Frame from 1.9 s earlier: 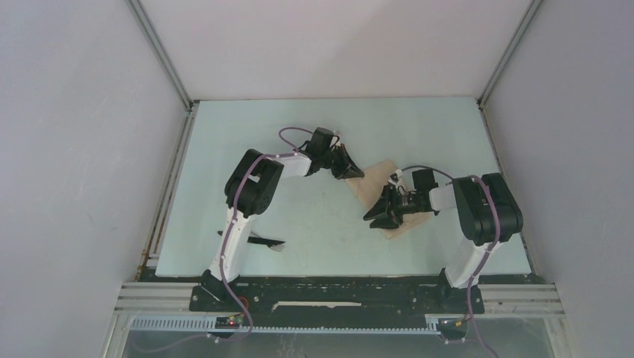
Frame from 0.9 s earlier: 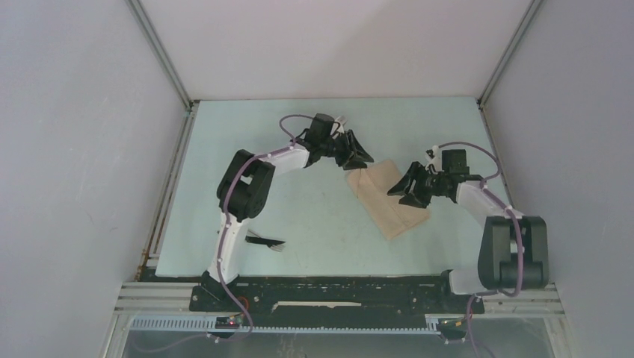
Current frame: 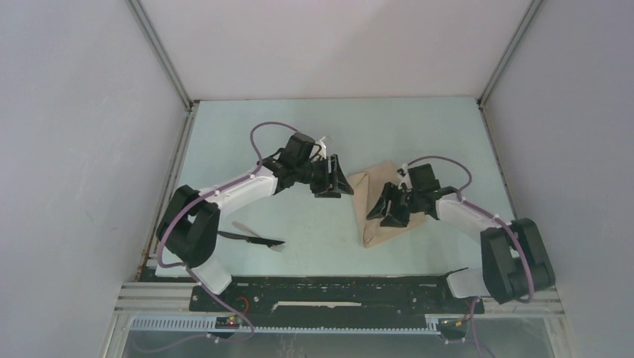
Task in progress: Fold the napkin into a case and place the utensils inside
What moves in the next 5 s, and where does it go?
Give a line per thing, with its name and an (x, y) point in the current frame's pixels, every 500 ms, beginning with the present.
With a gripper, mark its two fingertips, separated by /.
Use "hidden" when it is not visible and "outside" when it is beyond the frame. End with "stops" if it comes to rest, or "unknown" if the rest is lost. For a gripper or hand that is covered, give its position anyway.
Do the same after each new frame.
robot's left gripper: (342, 196)/(353, 193) (346, 204)/(357, 202) (344, 217)/(349, 215) (347, 215)/(350, 214) (348, 214)/(350, 213) (356, 204)/(358, 203) (360, 184)/(362, 183) (363, 175)/(366, 173) (369, 171)/(371, 170) stops
robot's right gripper: (369, 217)/(380, 223) (375, 213)/(389, 221) (361, 232)/(376, 236) (364, 232)/(369, 233) (384, 223)/(384, 223) (390, 217)/(390, 217) (395, 215)/(395, 215) (398, 217)/(398, 217) (398, 217)/(398, 217) (381, 200)/(392, 203) (382, 216)/(393, 221)

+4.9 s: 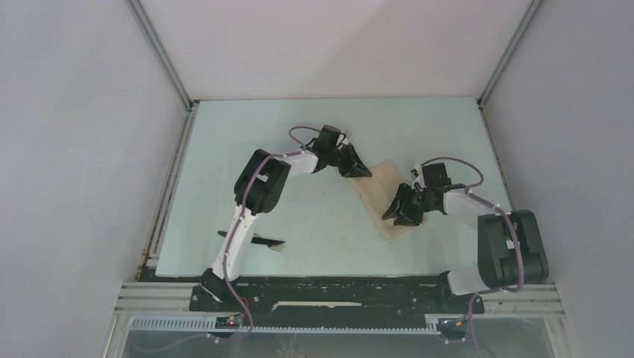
beige cloth napkin: (387, 199) (387, 199) (387, 199) (387, 199) (386, 200) (377, 206) stops
robot's left gripper: (372, 175)/(372, 175) (372, 175)/(372, 174) (374, 151)/(382, 143) (353, 172)/(361, 166) (342, 196)/(351, 192) (353, 218)/(366, 217) (399, 227)/(417, 234) (390, 237)/(404, 243) (395, 241)/(398, 243) (387, 236)/(387, 236) (390, 231)/(390, 231)
robot's right gripper: (383, 217)/(393, 223) (369, 221)/(379, 227) (400, 188)/(416, 197) (413, 194)/(426, 206) (412, 211)/(415, 214) (384, 219)/(395, 229) (429, 196)/(443, 213) (430, 196)/(443, 214) (422, 199)/(434, 215) (405, 203)/(414, 219) (392, 202)/(400, 217)

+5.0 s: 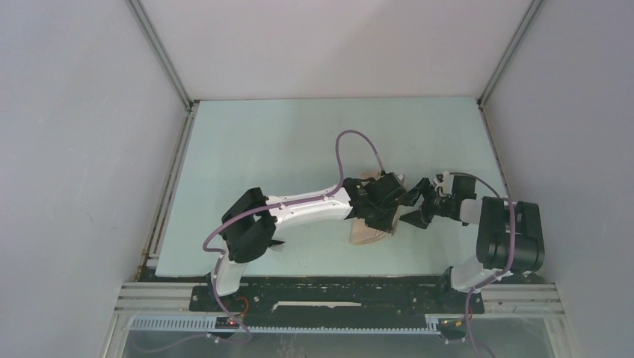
beige cloth napkin: (377, 208) (377, 208) (377, 209) (375, 210) (368, 212) (362, 212) (358, 213) stops
robot's left gripper: (390, 231)/(390, 231) (391, 232)/(391, 232) (390, 236)/(390, 236) (386, 242)/(386, 242) (380, 243)/(380, 243) (367, 242)/(367, 242) (350, 245)/(357, 244) (341, 224)/(363, 226) (338, 224)/(360, 229) (345, 218)/(363, 221) (355, 219)/(368, 218)
robot's right gripper: (392, 202)/(399, 217) (393, 199)/(397, 209) (397, 197)/(398, 200) (390, 196)/(390, 196) (378, 196)/(378, 196) (367, 196)/(367, 196) (360, 200)/(360, 200) stops

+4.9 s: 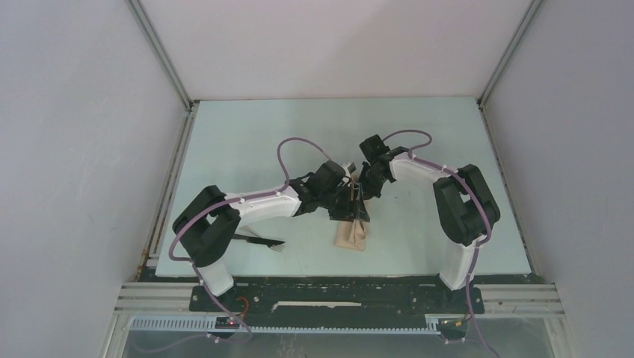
beige cloth napkin: (354, 213) (351, 213) (348, 212) (344, 211) (341, 206) (341, 206) (340, 207) (339, 207) (343, 211) (351, 217) (359, 223)
robot's left gripper: (354, 220)/(368, 219) (354, 222)/(358, 222) (347, 222)/(347, 222) (341, 222)/(341, 222) (330, 220)/(343, 220) (326, 225)/(334, 224) (322, 226)/(328, 226) (321, 226)/(332, 225) (316, 216)/(335, 214) (322, 225)/(331, 223) (359, 247)/(368, 243)
robot's right gripper: (356, 200)/(356, 200) (356, 200)/(356, 200) (353, 200)/(353, 200) (344, 197)/(344, 197) (344, 191)/(344, 191) (342, 189)/(344, 191) (338, 180)/(351, 188) (327, 179)/(337, 186) (325, 177)/(334, 184) (336, 167)/(346, 174) (368, 198)/(381, 204)

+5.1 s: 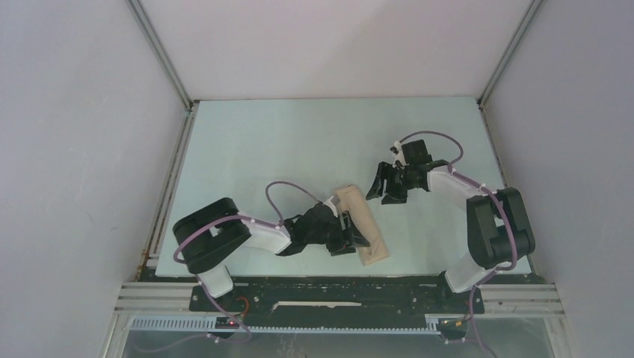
robot's left gripper: (356, 249)/(369, 243) (303, 223)/(318, 215) (290, 227)/(307, 220) (296, 225)/(309, 218) (333, 201)/(338, 199) (336, 202)/(338, 201) (336, 204)/(337, 203) (336, 203)/(337, 203) (336, 203)/(337, 202) (334, 203)/(335, 203) (320, 201)/(321, 201)
robot's right gripper: (367, 198)/(380, 202) (344, 194)/(358, 194) (334, 196)/(347, 194) (339, 197)/(349, 196) (344, 200)/(352, 200) (343, 202)/(351, 201) (346, 202)/(350, 202) (347, 200)/(347, 200) (340, 198)/(340, 198) (338, 202)/(339, 201) (334, 202)/(338, 201)

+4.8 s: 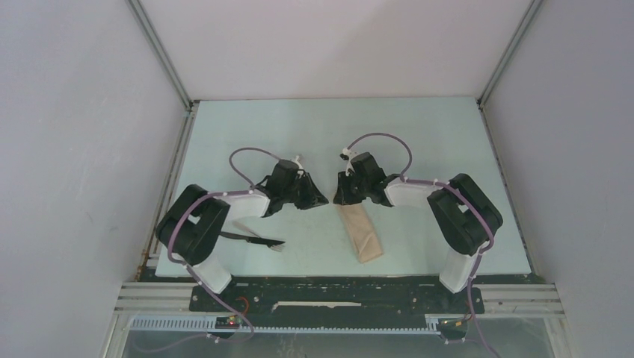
robot's left gripper: (326, 202)/(327, 201) (314, 210)/(315, 209) (309, 208)/(310, 207) (309, 211)/(315, 209) (337, 202)/(344, 201) (336, 201)/(341, 201) (339, 201)/(344, 201) (341, 200)/(344, 201) (339, 202)/(339, 202) stops
robot's right gripper: (335, 201)/(338, 201) (333, 203)/(338, 201) (338, 201)/(338, 201) (344, 199)/(344, 199) (352, 205)/(352, 205) (355, 204)/(355, 204) (356, 202)/(356, 202) (356, 202)/(356, 202) (351, 204)/(351, 204) (344, 208)/(344, 208) (342, 205)/(342, 205)

